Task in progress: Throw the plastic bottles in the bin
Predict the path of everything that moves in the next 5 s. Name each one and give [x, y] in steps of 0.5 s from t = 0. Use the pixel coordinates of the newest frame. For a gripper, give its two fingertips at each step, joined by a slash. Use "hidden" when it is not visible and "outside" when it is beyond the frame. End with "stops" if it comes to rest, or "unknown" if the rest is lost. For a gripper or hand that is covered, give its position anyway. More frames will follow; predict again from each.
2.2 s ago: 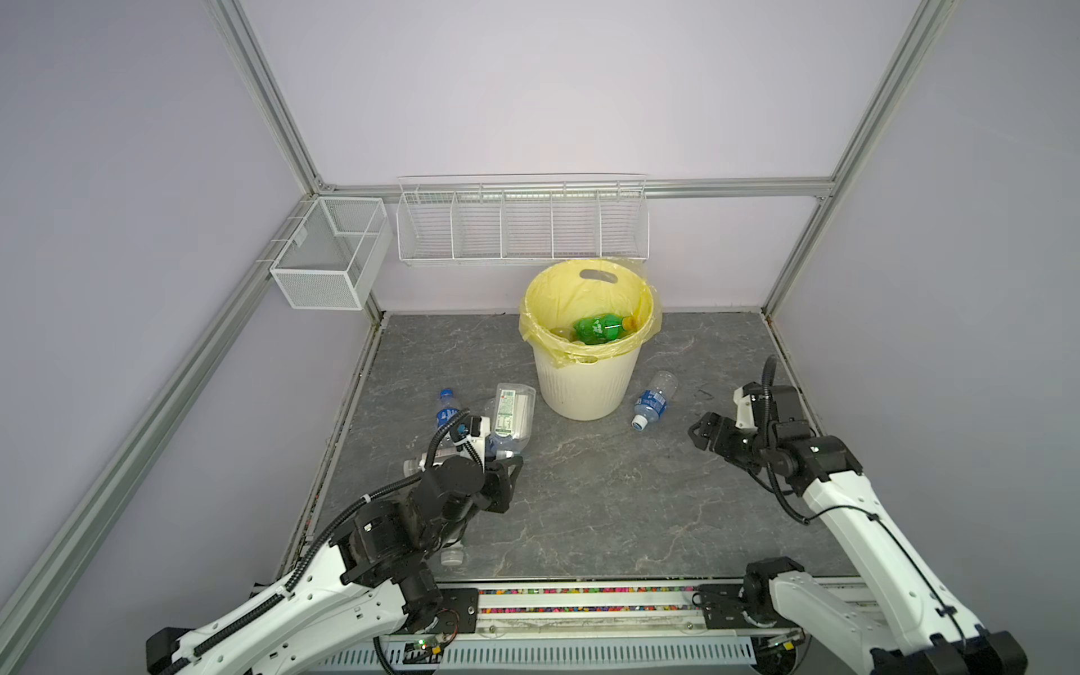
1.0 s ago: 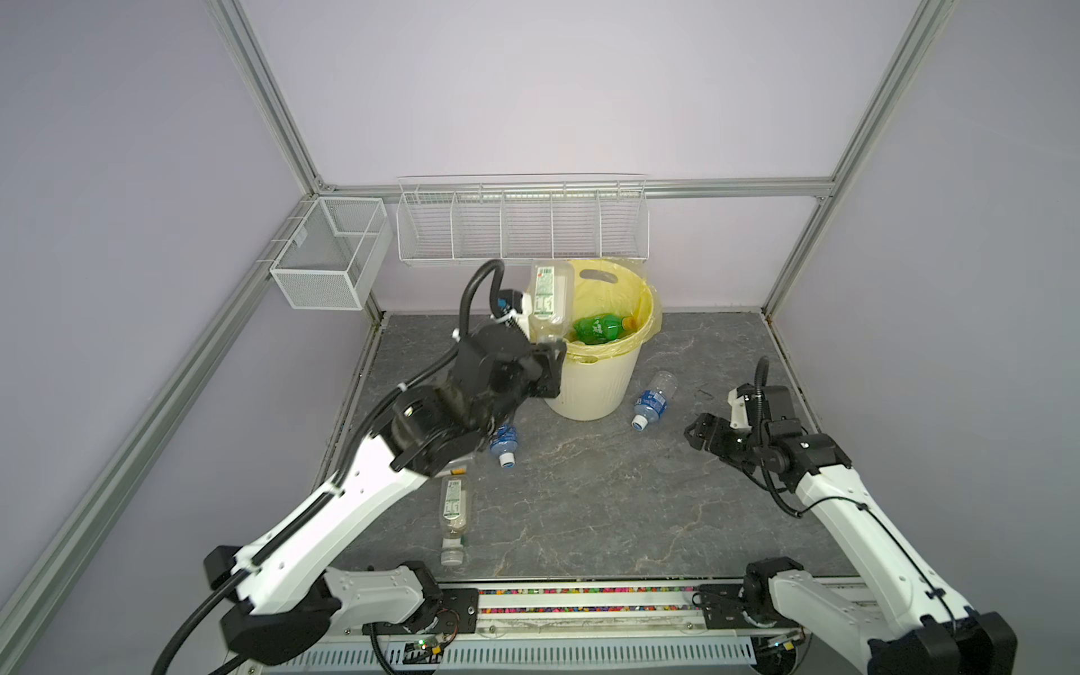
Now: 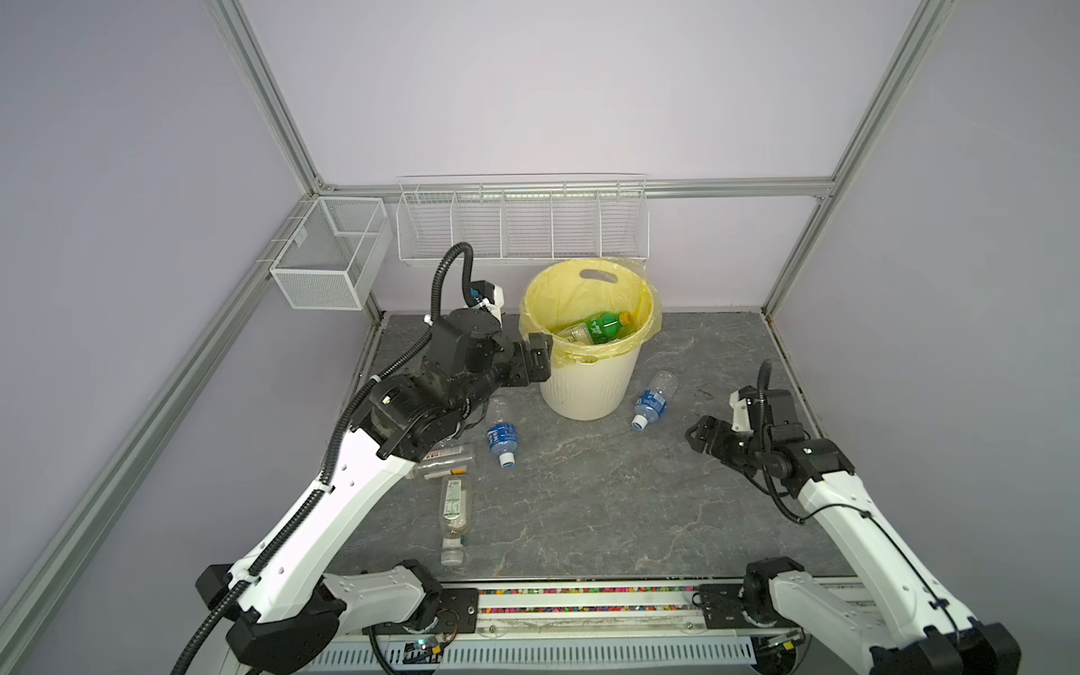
left gripper: [528, 337]/[550, 337] [523, 378]/[542, 378] [516, 400]/[533, 401] [510, 412]/[528, 413] [506, 420]/[525, 422] [505, 424]/[521, 427] [503, 425]/[521, 429] stops
right gripper: [697, 420]/[687, 439] [700, 420]/[690, 440] [698, 417]/[687, 438] [692, 415]/[680, 437] [685, 403]/[673, 425] [678, 391]/[667, 413] [668, 381]/[656, 403] [656, 379]/[644, 400] stops

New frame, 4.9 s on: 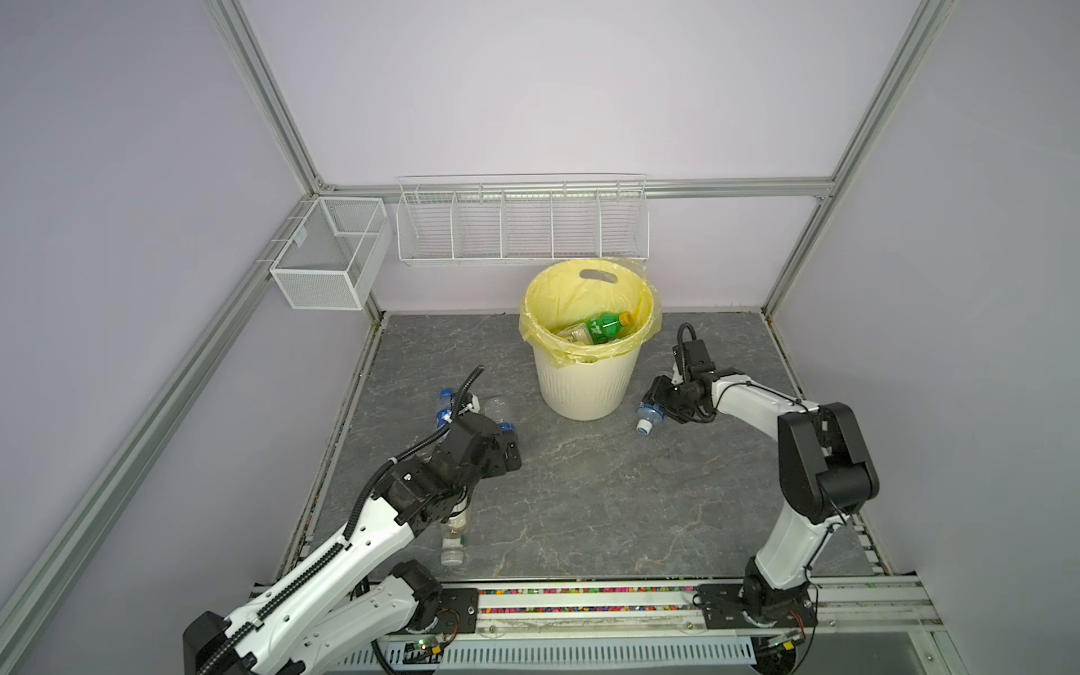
blue-label bottle with white cap: [655, 402] [665, 404] [675, 399] [684, 382] [694, 374] [702, 382] [685, 373] [629, 338] [591, 313] [611, 322] [611, 322]
right gripper: [653, 381]/[645, 402] [664, 385]/[654, 405] [673, 382]/[662, 403] [684, 371]/[673, 393] [696, 368]/[684, 391] [701, 382]/[691, 403] [683, 367]/[678, 389] [633, 311]/[636, 335] [599, 276]/[610, 302] [629, 328]/[643, 356] [646, 376]/[660, 405]

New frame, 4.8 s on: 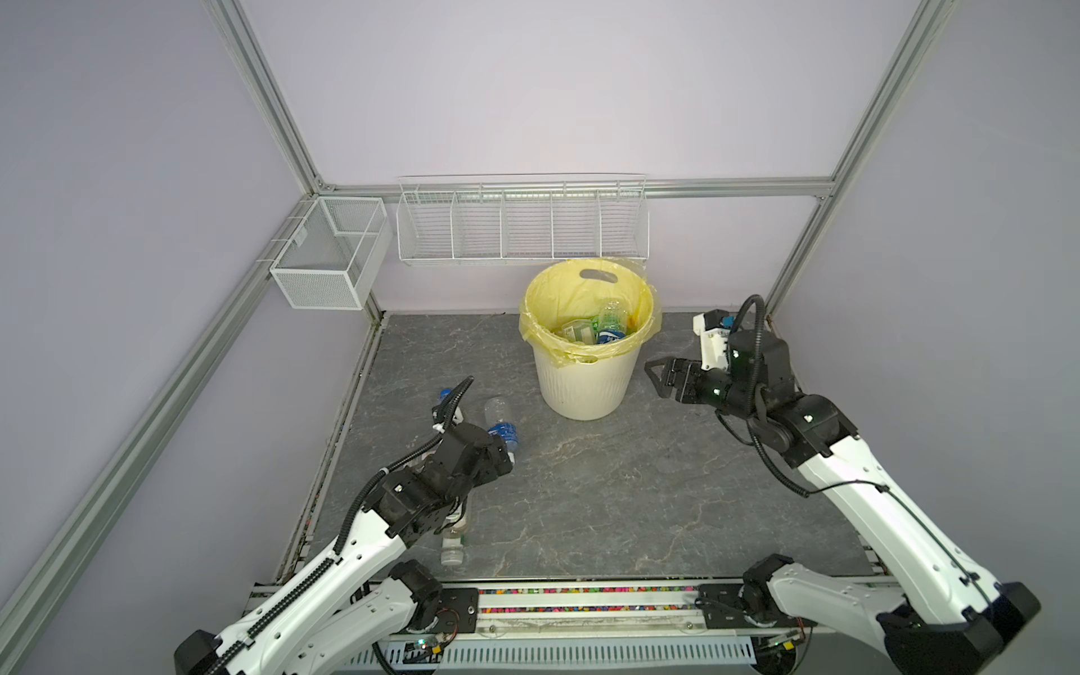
tall clear bottle with white label: [454, 516] [454, 516] [454, 516] [454, 516] [454, 517] [458, 518] [468, 520] [471, 520] [475, 514] [482, 502] [487, 484]
left gripper: [489, 439]/[508, 445] [479, 447]/[498, 457] [467, 457]/[485, 472] [471, 462]/[490, 479] [472, 469]/[491, 486] [468, 480]/[490, 493] [459, 495]/[486, 499] [459, 499]/[488, 498] [463, 497]/[491, 494] [469, 487]/[496, 483] [473, 470]/[501, 465]
right gripper: [646, 364]/[660, 395] [646, 393]/[660, 420] [648, 398]/[661, 427] [649, 398]/[661, 427] [648, 399]/[661, 427] [648, 402]/[661, 429] [648, 404]/[661, 433] [648, 408]/[661, 436] [647, 415]/[661, 443] [647, 426]/[660, 451] [649, 431]/[660, 455]

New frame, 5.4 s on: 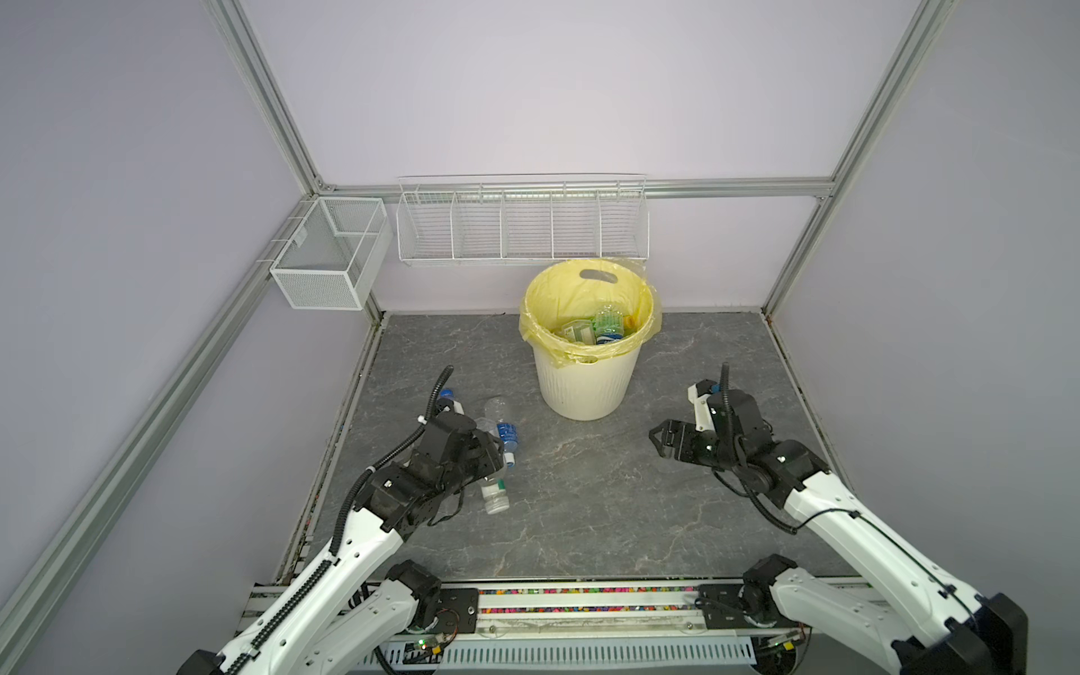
tall clear bottle with white label: [488, 466] [492, 437] [488, 415] [512, 393] [579, 305] [577, 318] [562, 324] stops
left gripper: [474, 452]/[503, 447] [477, 423]/[507, 416] [472, 399]/[505, 393] [496, 366]/[526, 364] [566, 249]/[591, 260] [533, 277]/[557, 291] [480, 330]/[501, 347] [465, 362]/[484, 379] [448, 380]/[467, 397] [455, 403]/[472, 422] [456, 411]/[472, 432]
right gripper: [650, 432]/[661, 456] [651, 430]/[663, 456] [651, 430]/[663, 456] [651, 431]/[663, 456] [650, 432]/[662, 456] [649, 432]/[661, 456] [645, 433]/[657, 456] [632, 437]/[645, 460] [607, 440]/[621, 464] [576, 433]/[588, 456] [546, 430]/[556, 456]

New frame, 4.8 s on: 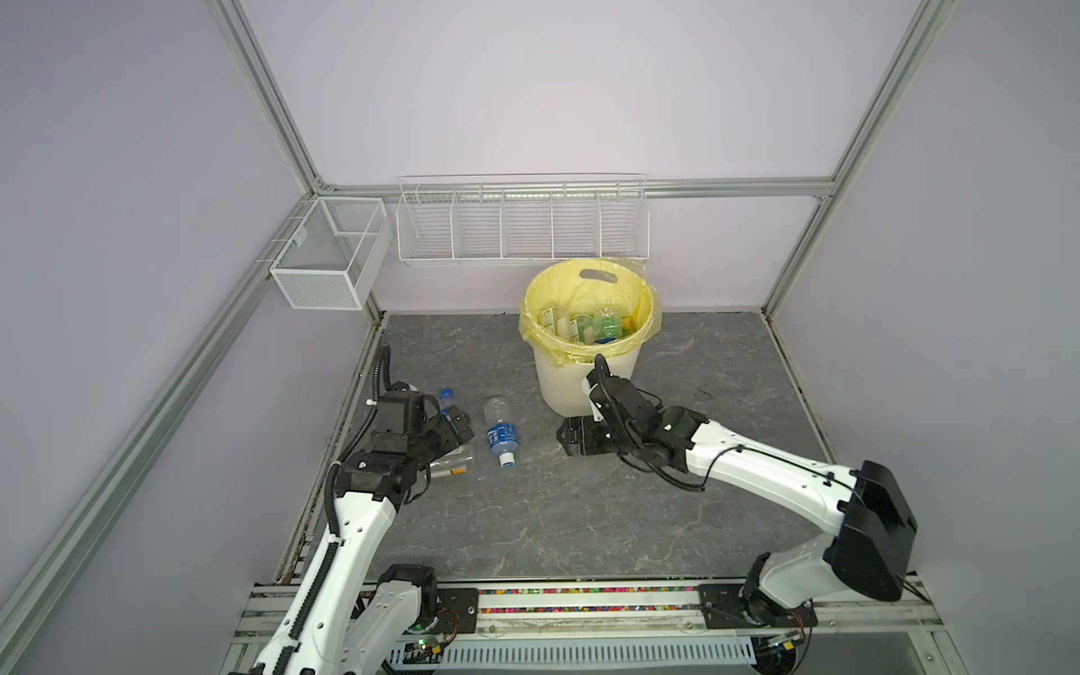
blue-label bottle with white cap: [499, 432] [499, 432] [499, 432] [499, 432] [499, 432] [499, 432] [505, 435] [521, 447] [545, 454] [577, 454] [614, 438]
left gripper: [456, 410]/[472, 430] [456, 412]/[472, 434] [456, 414]/[472, 436] [456, 415]/[472, 437] [457, 416]/[472, 439] [457, 418]/[472, 441] [457, 418]/[472, 442] [459, 420]/[472, 444] [464, 429]/[478, 451] stops
right gripper: [557, 430]/[569, 456] [524, 429]/[531, 456] [498, 423]/[501, 450] [488, 420]/[491, 447] [483, 420]/[486, 448] [484, 421]/[487, 449] [490, 425]/[494, 452] [506, 440]/[511, 467] [532, 449]/[538, 476] [564, 452]/[572, 481] [600, 437]/[607, 465]

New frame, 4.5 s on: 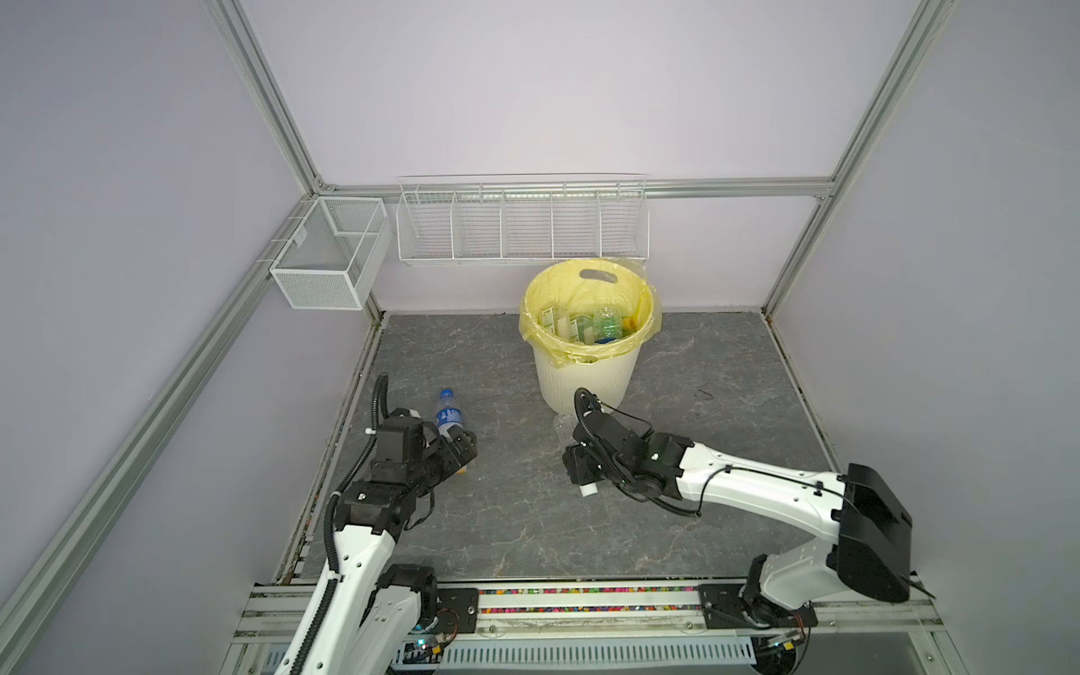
blue-label bottle with white cap: [577, 454] [614, 438] [646, 422] [654, 400] [655, 383] [642, 343] [595, 320] [578, 323] stops
left gripper: [464, 429]/[476, 451] [466, 431]/[478, 452] [468, 432]/[480, 452] [469, 432]/[481, 451] [468, 432]/[481, 451] [465, 431]/[479, 451] [463, 427]/[478, 449] [460, 425]/[477, 447] [456, 426]/[473, 448] [449, 425]/[469, 447] [440, 417]/[461, 439]
right gripper: [564, 452]/[572, 481] [600, 437]/[607, 465] [633, 422]/[638, 450] [642, 403]/[647, 431] [643, 388]/[648, 417] [628, 347]/[634, 375] [615, 308]/[621, 336] [635, 335]/[644, 366] [651, 376]/[661, 408] [654, 398]/[664, 427] [655, 403]/[665, 434]

